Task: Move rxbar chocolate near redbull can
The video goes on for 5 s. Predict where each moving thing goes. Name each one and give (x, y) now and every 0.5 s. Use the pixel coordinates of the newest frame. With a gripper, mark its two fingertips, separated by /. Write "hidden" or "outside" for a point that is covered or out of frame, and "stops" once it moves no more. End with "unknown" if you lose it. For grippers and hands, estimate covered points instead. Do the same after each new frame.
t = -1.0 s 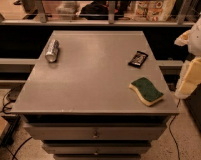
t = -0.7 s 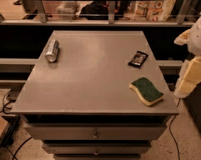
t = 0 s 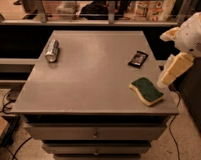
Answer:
black rxbar chocolate bar: (138, 59) (138, 59) (138, 59) (138, 59) (138, 59) (138, 59) (138, 59) (138, 59) (138, 59) (135, 52) (132, 44)
robot gripper: (160, 86)/(160, 37) (150, 78)/(155, 35) (146, 73)/(154, 32) (138, 68)/(148, 33) (130, 63)/(143, 35) (129, 63)/(141, 38) (129, 65)/(141, 42) (130, 66)/(140, 47) (131, 63)/(138, 52) (127, 56)/(134, 44) (124, 48)/(131, 36)

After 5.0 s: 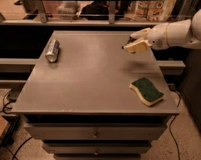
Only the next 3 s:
black rxbar chocolate bar: (132, 44) (130, 43) (120, 42) (99, 45) (79, 50) (69, 55) (67, 59)
robot gripper: (124, 48)/(131, 36) (123, 47)/(129, 34) (112, 46)/(118, 34) (92, 48)/(99, 36) (71, 52)/(79, 41) (61, 58)/(69, 46) (56, 63)/(66, 49)

